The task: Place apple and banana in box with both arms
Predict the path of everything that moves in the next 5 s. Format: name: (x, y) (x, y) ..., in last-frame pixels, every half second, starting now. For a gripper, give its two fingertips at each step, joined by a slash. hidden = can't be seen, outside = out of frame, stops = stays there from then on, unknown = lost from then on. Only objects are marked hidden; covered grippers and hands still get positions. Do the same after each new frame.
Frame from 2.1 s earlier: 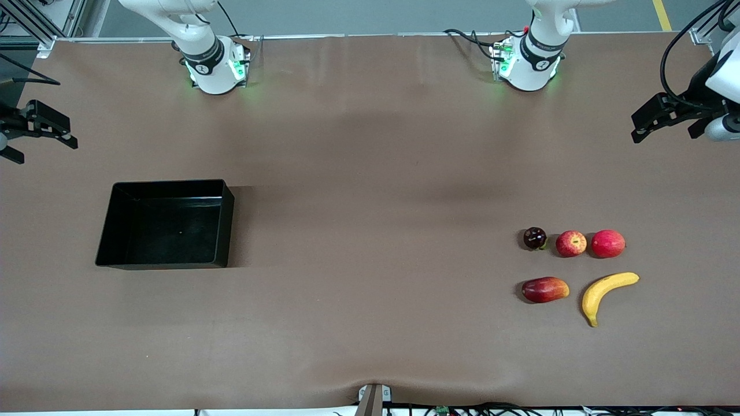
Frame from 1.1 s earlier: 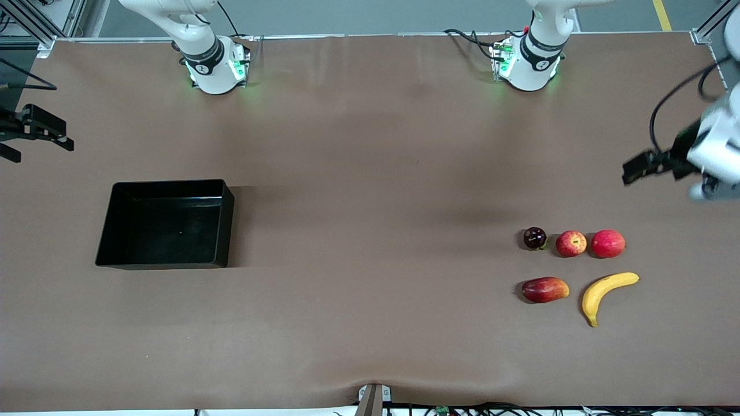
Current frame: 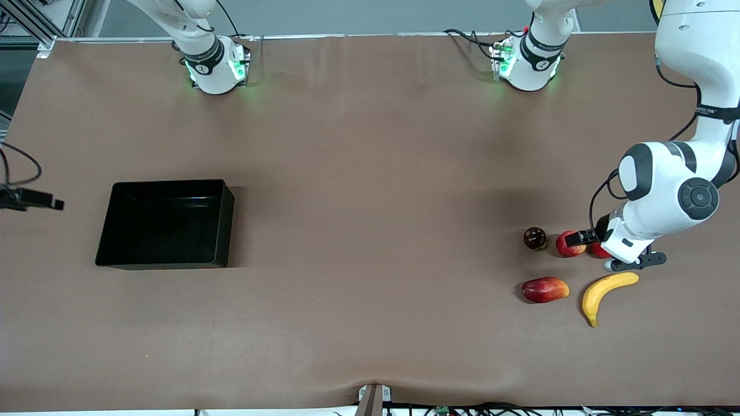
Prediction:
black box: (166, 224) (166, 224) (166, 221) (174, 216) (201, 218) (296, 215) (372, 214) (396, 214) stops
red-yellow apple: (571, 244) (571, 244) (570, 244) (572, 242) (586, 234) (559, 218) (534, 213) (510, 208) (494, 207) hidden hidden
robot's left gripper: (569, 244)/(600, 239) (560, 244)/(589, 238) (556, 245)/(585, 241) (557, 247)/(578, 244) (572, 236)/(597, 232) (547, 221)/(573, 214) (522, 216)/(548, 207) (500, 211)/(525, 200) (482, 211)/(506, 201) (459, 212)/(481, 201) (421, 212)/(442, 203)
robot's right gripper: (26, 207)/(61, 206) (80, 235)/(106, 233) (102, 236)/(116, 232) (110, 233)/(112, 232) (138, 232)/(140, 232) (233, 232)/(235, 231) (310, 221)/(312, 221) (341, 220)/(346, 219) (307, 224)/(336, 225) (211, 231)/(247, 237) (101, 194)/(143, 197)

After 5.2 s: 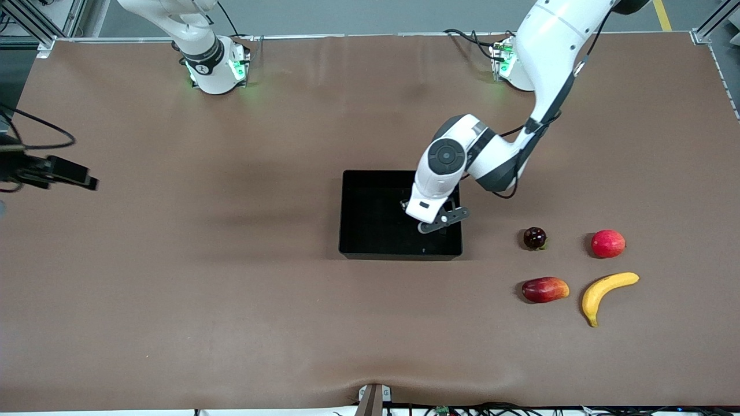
robot's left gripper: (411, 211)/(432, 204) (404, 205)/(424, 198) (402, 213)/(431, 203) (492, 221)/(530, 212) (559, 245)/(598, 244) (569, 275)/(604, 285) (572, 285)/(607, 300) (582, 287)/(616, 302) (585, 290)/(614, 301) (607, 305)/(621, 311) (603, 303)/(619, 311)
robot's right gripper: (52, 184)/(96, 185) (49, 153)/(94, 154) (49, 153)/(96, 148) (43, 154)/(92, 148) (43, 154)/(92, 149) (43, 154)/(92, 149) (43, 153)/(92, 148) stops

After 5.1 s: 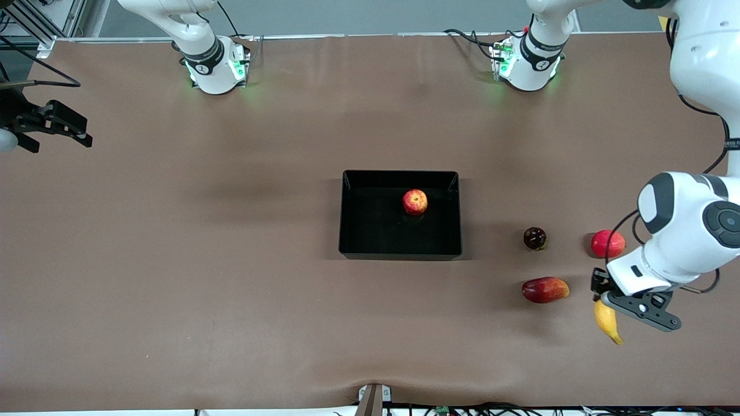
yellow banana: (612, 309) (542, 285) (475, 262) (435, 244) (408, 233) (385, 219) (374, 210) stops
robot's left gripper: (595, 298)/(611, 305) (517, 277)/(532, 278) (459, 256)/(474, 258) (420, 237)/(435, 240) (397, 233)/(411, 234) (369, 221)/(383, 221) (357, 212)/(370, 212) (360, 215)/(373, 215) (358, 212)/(376, 211) (371, 219)/(406, 216) (481, 214)/(525, 203)

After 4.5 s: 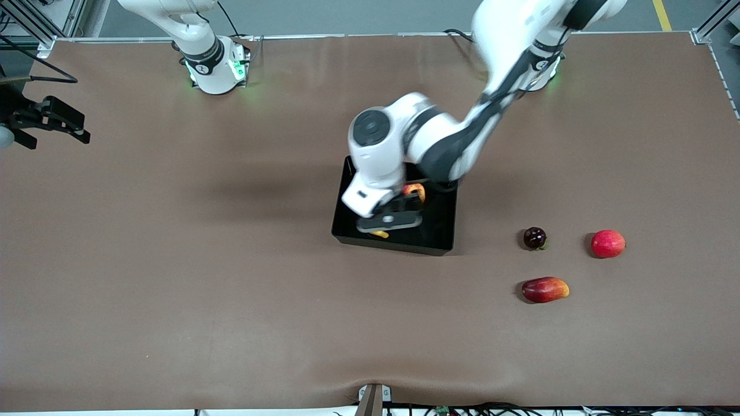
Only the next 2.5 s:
robot's left gripper: (374, 219)/(409, 215) (485, 214)/(529, 203) (564, 199)/(614, 192) (617, 158)/(669, 154) (615, 150)/(667, 146) (619, 151)/(671, 146)

